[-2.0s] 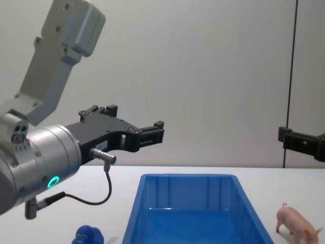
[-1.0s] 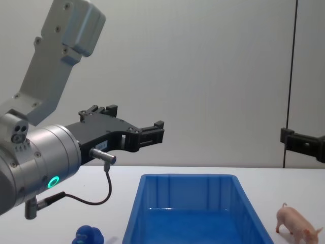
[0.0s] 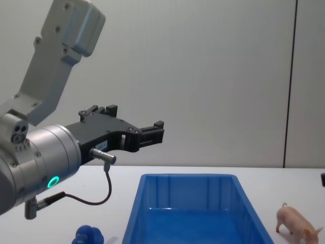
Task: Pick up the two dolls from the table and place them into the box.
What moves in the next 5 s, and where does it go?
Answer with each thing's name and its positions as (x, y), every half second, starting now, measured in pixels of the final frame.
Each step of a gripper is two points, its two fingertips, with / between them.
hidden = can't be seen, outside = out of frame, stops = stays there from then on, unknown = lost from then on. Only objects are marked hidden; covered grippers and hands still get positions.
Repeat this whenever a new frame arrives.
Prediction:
brown toy lion: hidden hidden hidden hidden hidden hidden (289, 129) (243, 149) (204, 242) stops
right gripper: (324, 179)/(324, 164) outside outside outside outside outside (282, 133)/(301, 126) (232, 154)/(252, 145) (215, 167)/(251, 152) (240, 171)/(280, 156) (272, 191)/(309, 175)

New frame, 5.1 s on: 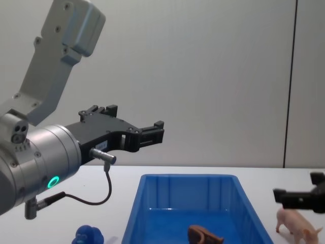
pink toy pig: (297, 225) (297, 225) (297, 225) (288, 202) (280, 179) (269, 164) (249, 186) (229, 207) (213, 224) stops
left gripper: (113, 109)/(159, 126) (113, 109)/(159, 126) (113, 109)/(159, 126) (113, 109)/(159, 126) (113, 109)/(159, 126) (113, 109)/(159, 126) (113, 109)/(159, 126) (113, 109)/(159, 126) (111, 111)/(158, 128) (105, 121)/(153, 139) (99, 132)/(147, 149)
right gripper: (278, 195)/(315, 178) (287, 225)/(323, 205) (286, 237)/(319, 221) (281, 213)/(308, 200) (276, 189)/(297, 180) (269, 170)/(287, 163) (254, 166)/(280, 157) (239, 162)/(273, 152) (231, 159)/(271, 148) (247, 161)/(286, 149) (263, 162)/(301, 150)

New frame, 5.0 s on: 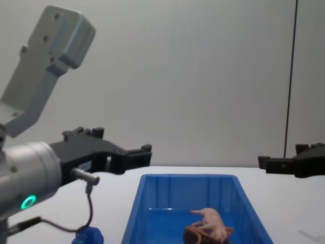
blue toy figure: (88, 239) (88, 239) (88, 239) (88, 239) (88, 239) (88, 239) (86, 237) (84, 225) (95, 187) (126, 184) (167, 211)
left gripper: (99, 132)/(147, 149) (75, 159)/(123, 178) (54, 187)/(101, 206) (55, 204)/(97, 225) (63, 212)/(102, 234) (66, 220)/(103, 242) (73, 224)/(99, 242) (75, 217)/(96, 230) (86, 181)/(106, 193) (116, 146)/(138, 160) (154, 121)/(179, 139)

